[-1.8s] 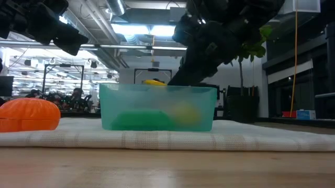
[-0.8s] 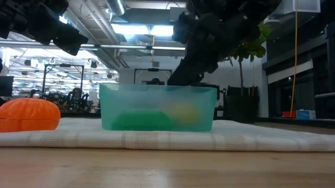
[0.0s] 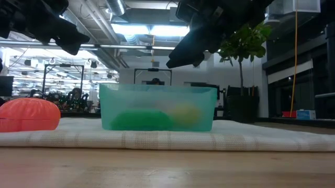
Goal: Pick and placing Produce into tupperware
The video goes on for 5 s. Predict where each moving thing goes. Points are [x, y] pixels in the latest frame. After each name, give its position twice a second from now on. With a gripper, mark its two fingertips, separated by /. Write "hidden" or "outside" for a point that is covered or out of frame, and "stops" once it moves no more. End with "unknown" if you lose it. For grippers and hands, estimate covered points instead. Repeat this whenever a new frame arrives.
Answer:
robot's left gripper: [88, 40]/[76, 31] [88, 53]/[62, 37] [76, 64]/[42, 53] [71, 63]/[33, 49] [59, 61]/[8, 43] [51, 70]/outside [51, 71]/outside [57, 75]/[4, 68] [60, 103]/[18, 101] [60, 117]/[17, 117] [57, 122]/[14, 126]
robot's right gripper: [171, 59]/[168, 67] [171, 59]/[169, 66] [176, 54]/[172, 62] [208, 19]/[200, 29] [220, 21]/[210, 30] [241, 1]/[225, 14] outside outside stops

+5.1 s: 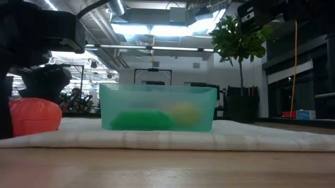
orange toy pumpkin: [30, 116] [32, 116] [31, 111] [30, 91] [29, 71] [39, 40] [67, 12] [84, 2] [86, 7] [110, 25] [122, 34]
robot's left gripper: [55, 130]/[11, 140] [54, 126]/[5, 132] [55, 126]/[12, 132] [48, 128]/[20, 131] [40, 119]/[5, 120] [49, 61]/[18, 44] [85, 23]/[66, 9] [102, 10]/outside [102, 14]/outside [121, 31]/[117, 20] [131, 42]/[129, 32]

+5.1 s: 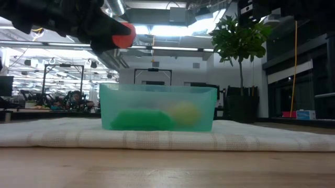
orange toy pumpkin: [123, 35] [132, 41] [138, 47] [134, 48] [129, 49] [131, 77] [130, 90] [126, 107] [126, 110] stops
robot's left gripper: [132, 43]/[130, 33] [140, 45]/[139, 37] [143, 56]/[141, 50] [136, 51]/[132, 44] [135, 55]/[131, 48] [135, 86]/[130, 83] [131, 100]/[126, 99] [131, 101]/[122, 98] [145, 63]/[134, 53] [112, 18]/[93, 3] [88, 22]/[66, 11]

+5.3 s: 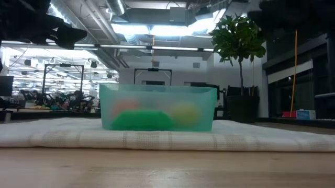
robot's left gripper: [86, 34]/[64, 24] [85, 51]/[64, 44] [90, 55]/[73, 50] stops
robot's right gripper: [258, 3]/[247, 11] [267, 27]/[255, 34] [269, 35]/[257, 40] [269, 35]/[257, 40] [273, 29]/[261, 34] [271, 46]/[263, 49] stops

